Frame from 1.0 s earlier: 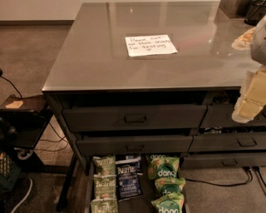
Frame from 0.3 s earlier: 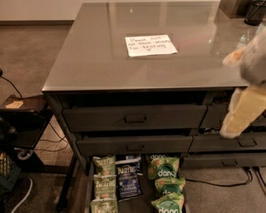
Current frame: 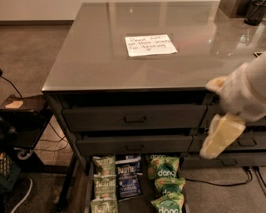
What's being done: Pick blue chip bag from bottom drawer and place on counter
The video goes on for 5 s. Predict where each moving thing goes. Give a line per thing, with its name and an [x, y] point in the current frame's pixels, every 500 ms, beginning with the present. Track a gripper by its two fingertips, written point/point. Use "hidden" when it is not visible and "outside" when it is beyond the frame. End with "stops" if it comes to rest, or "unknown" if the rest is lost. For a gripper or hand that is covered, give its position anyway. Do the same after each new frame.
robot gripper: [207, 87]/[205, 156] [185, 115]/[179, 176] [177, 125]/[170, 182] [177, 125]/[169, 181] [167, 132]/[159, 184] [156, 134]/[150, 180] [152, 137]/[144, 176] [152, 140]/[144, 179] [154, 146]/[146, 183] [151, 153]/[143, 189] [146, 159]/[137, 193]

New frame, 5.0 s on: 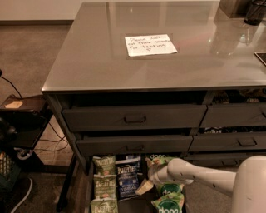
blue Kettle chip bag: [128, 179] [128, 179] [128, 179] [128, 179] [128, 179] [128, 179] [128, 179] [127, 182] [126, 183] [128, 186] [128, 185]
robot gripper: [146, 159]/[137, 193] [144, 161]/[136, 196] [140, 166]/[132, 200] [138, 168]/[130, 202] [137, 169]/[129, 202] [138, 168]/[129, 200] [138, 167]/[130, 198] [136, 172]/[129, 192] [133, 178]/[130, 186] [132, 183]/[130, 188] [133, 182]/[131, 187]

